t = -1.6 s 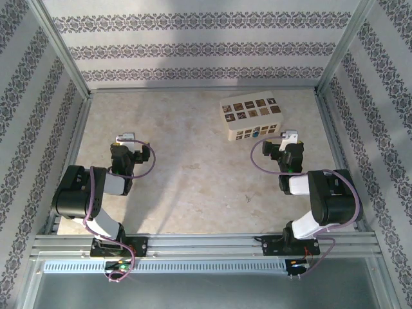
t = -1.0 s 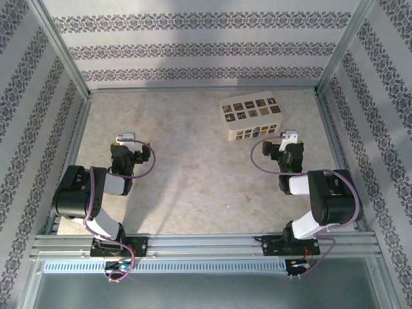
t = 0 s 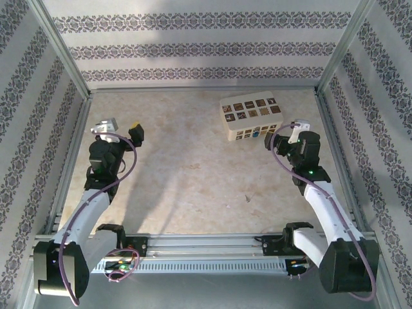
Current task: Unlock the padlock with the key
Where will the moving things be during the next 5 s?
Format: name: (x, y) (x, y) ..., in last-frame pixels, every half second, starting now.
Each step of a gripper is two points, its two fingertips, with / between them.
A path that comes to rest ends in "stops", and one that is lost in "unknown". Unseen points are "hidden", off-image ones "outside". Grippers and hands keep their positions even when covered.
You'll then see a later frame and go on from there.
cream box with picture tiles: (251, 116) (251, 116) (251, 116) (251, 116) (251, 116) (250, 116) (250, 116) (245, 118) (235, 124) (218, 135) (210, 141)
small blue padlock: (256, 133) (256, 133) (256, 133) (256, 133) (256, 133) (255, 134) (253, 134) (246, 136) (233, 143) (213, 155) (205, 161)
robot's left gripper: (113, 126)/(136, 123) (132, 139)/(151, 135) (162, 159)/(179, 155) (183, 150)/(200, 146) (200, 136)/(216, 131) (212, 125)/(228, 119) (219, 126)/(233, 119) (217, 125)/(233, 120) (205, 128)/(222, 124) (187, 135)/(205, 131) (180, 142)/(198, 137)
robot's right gripper: (271, 133)/(293, 137) (265, 144)/(286, 150) (264, 149)/(286, 154) (269, 132)/(290, 137) (272, 119)/(291, 126) (268, 108)/(285, 115) (264, 107)/(281, 114) (257, 117)/(273, 123) (244, 131)/(260, 135) (223, 149)/(241, 151) (217, 156)/(236, 157)

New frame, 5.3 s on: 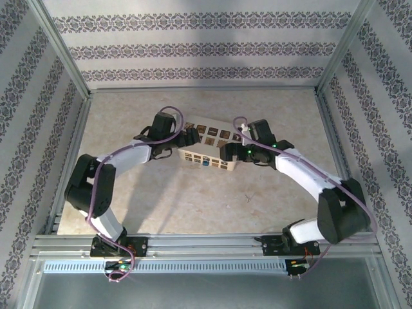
robot's left gripper: (178, 141)/(196, 136) (159, 139)/(178, 136) (149, 142)/(169, 137) (147, 141)/(167, 135) (146, 140)/(167, 135) (145, 140)/(166, 135) (145, 140)/(165, 135) (162, 133)/(178, 129) (177, 139)/(185, 125) (186, 140)/(183, 123) (190, 135)/(185, 119)
robot's right gripper: (222, 154)/(241, 154) (242, 181)/(258, 181) (246, 198)/(254, 198) (246, 200)/(251, 200) (247, 200)/(249, 200) (247, 200)/(247, 200) (241, 192)/(242, 192) (234, 169)/(234, 169) (226, 152)/(226, 152) (203, 130)/(203, 130) (186, 126)/(186, 126)

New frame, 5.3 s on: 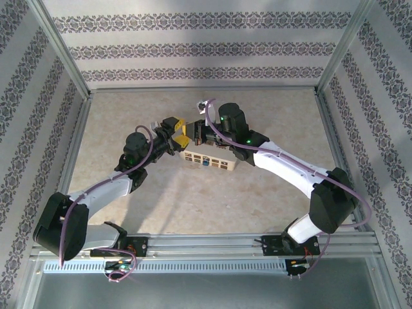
robot's left gripper: (189, 133)/(184, 120) (187, 132)/(184, 125) (184, 129)/(183, 127) (181, 128)/(181, 128) (168, 109)/(168, 109) (180, 117)/(180, 117) (185, 116)/(185, 116) stops
robot's right gripper: (183, 128)/(183, 128) (184, 129)/(184, 129) (185, 129)/(185, 129) (186, 130)/(186, 129) (197, 130)/(203, 128) (196, 130)/(200, 126) (188, 132)/(191, 129) (184, 132)/(186, 130) (182, 131)/(184, 130) stops

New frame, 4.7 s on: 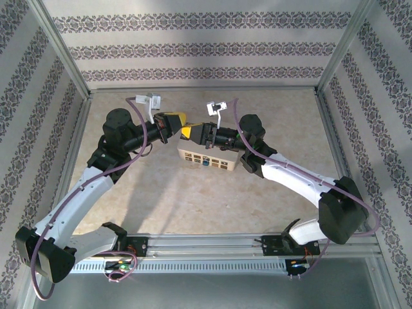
small metal key: (183, 127) (186, 127) (201, 131) (217, 139) (221, 144) (220, 147) (220, 149) (218, 150) (218, 145) stops
robot's left gripper: (185, 116)/(185, 116) (183, 115)/(187, 116) (172, 114)/(180, 117) (174, 139)/(183, 140) (179, 157)/(188, 155) (186, 159)/(194, 156) (189, 155)/(197, 152) (189, 150)/(197, 147) (184, 154)/(193, 154) (188, 161)/(197, 164) (196, 161)/(204, 164)
robot's right gripper: (182, 130)/(183, 130) (183, 130)/(183, 130) (198, 134)/(198, 134) (221, 142)/(221, 142) (222, 147)/(223, 147) (221, 151)/(221, 151) (221, 152)/(221, 152) (217, 154)/(217, 154) (220, 147)/(220, 147) (220, 147)/(220, 147) (221, 150)/(221, 150)

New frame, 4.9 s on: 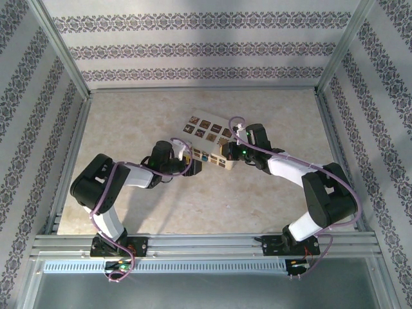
small metal key: (221, 146) (221, 146) (221, 146) (221, 146) (220, 146) (219, 146) (219, 145) (220, 144) (221, 143) (223, 160) (225, 170)
robot's left gripper: (194, 160)/(203, 164) (199, 159)/(207, 163) (202, 158)/(209, 163) (205, 159)/(212, 163) (205, 159)/(211, 162) (205, 158)/(210, 160) (206, 157)/(210, 158) (207, 156)/(210, 157) (207, 157)/(210, 157) (211, 157)/(214, 157) (213, 157)/(216, 157)
robot's right gripper: (221, 150)/(221, 150) (221, 150)/(221, 150) (221, 150)/(221, 150) (221, 150)/(221, 150) (220, 150)/(221, 150) (219, 150)/(219, 150) (219, 150)/(219, 150) (219, 150)/(219, 150) (219, 149)/(219, 149) (224, 163)/(225, 163) (226, 177)/(226, 177)

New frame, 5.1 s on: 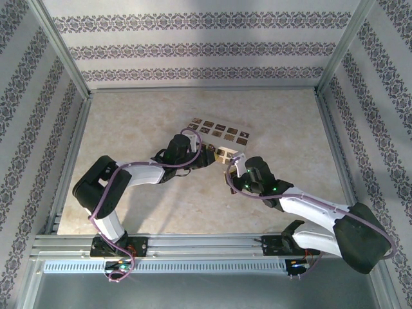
small metal key: (225, 172) (223, 171) (221, 166) (220, 162) stops
robot's right gripper: (225, 175)/(225, 175) (223, 176)/(223, 176) (220, 170)/(221, 170) (220, 166)/(221, 166) (219, 165)/(219, 165) (220, 165)/(220, 165) (221, 166)/(221, 166) (220, 165)/(221, 165) (220, 162)/(220, 162) (221, 166)/(221, 166) (220, 166)/(220, 166)

